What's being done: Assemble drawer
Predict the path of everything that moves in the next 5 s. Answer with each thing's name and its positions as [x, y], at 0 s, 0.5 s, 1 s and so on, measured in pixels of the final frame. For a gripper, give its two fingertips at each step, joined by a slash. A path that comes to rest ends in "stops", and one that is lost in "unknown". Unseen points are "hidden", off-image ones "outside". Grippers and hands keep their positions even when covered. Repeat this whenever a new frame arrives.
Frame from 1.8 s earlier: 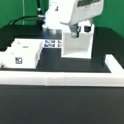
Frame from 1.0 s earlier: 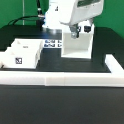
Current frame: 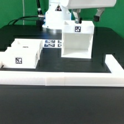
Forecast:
white drawer housing: [77, 39] [77, 39] [77, 39] [78, 39] [78, 39] [79, 39] [79, 42] [77, 47] [75, 52] [78, 51] [81, 50]
gripper: [80, 23]/[95, 21] [83, 20]/[100, 20] [82, 22]/[100, 22] [84, 25]/[101, 25] [89, 28]/[97, 28] [93, 28]/[94, 28] [92, 29]/[93, 29] [90, 35]/[91, 35] [91, 39]/[92, 39] [92, 38]/[93, 38] [100, 39]/[101, 39]

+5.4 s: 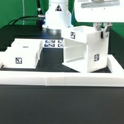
white drawer housing: [86, 49] [91, 48] [94, 50] [97, 53] [100, 54] [101, 55] stops
gripper: [102, 38]/[103, 38] [102, 39]/[103, 39] [106, 41]/[106, 42] [111, 46]/[111, 46] [112, 48]/[113, 48] [113, 49]/[114, 49] [112, 47]/[116, 51] [105, 39]/[116, 44] [97, 28]/[112, 31] [82, 26]/[104, 25] [67, 26]/[90, 24]

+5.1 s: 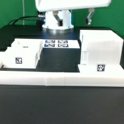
white drawer with knob: [22, 58] [22, 58] [22, 58] [22, 58] [22, 58] [22, 58] [22, 58] [23, 58] [24, 57] [26, 56] [27, 53]
gripper: [62, 26]/[84, 24] [47, 29]/[69, 28] [37, 33]/[59, 31] [29, 45]/[49, 44] [28, 51]/[47, 50] [28, 57]/[47, 56] [29, 58]/[47, 58] [35, 58]/[40, 58] [37, 58]/[38, 58] [39, 57]/[41, 57] [40, 54]/[42, 54]

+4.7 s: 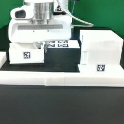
white drawer with knob: [27, 53] [31, 54] [39, 56] [44, 58] [47, 59] [56, 63] [57, 63] [59, 63] [62, 64] [63, 64] [64, 64]
gripper: [40, 54]/[41, 54] [41, 54]/[42, 54] [43, 54]/[44, 53] [43, 55]/[44, 54] [42, 55]/[42, 55] [49, 59]/[49, 58] [50, 60]/[50, 60] [53, 61]/[53, 60] [57, 61]/[58, 61] [58, 61]/[58, 61] [59, 61]/[59, 60]

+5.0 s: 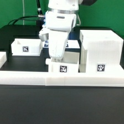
white drawer with knob: [64, 64] [69, 65] [70, 65] [71, 65] [72, 65] stops
gripper: [59, 61]/[59, 60] [62, 61]/[62, 60] [62, 61]/[62, 61] [63, 62]/[63, 62] [63, 62]/[63, 61] [65, 63]/[65, 62] [65, 63]/[66, 62] [66, 64]/[66, 59] [63, 56]/[64, 49] [54, 54]/[55, 47] [49, 57]/[49, 49]

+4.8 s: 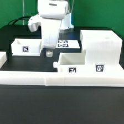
white drawer with knob: [72, 66] [72, 66] [72, 66] [77, 66] [81, 66] [84, 66] [88, 66] [92, 66] [95, 66] stops
gripper: [50, 55]/[50, 47] [49, 59]/[47, 50] [47, 63]/[45, 53] [60, 65]/[57, 55] [61, 66]/[58, 56] [67, 66]/[66, 56] [67, 66]/[67, 56] [76, 66]/[74, 55] [77, 67]/[75, 56] [59, 63]/[58, 52] [41, 43]/[45, 39]

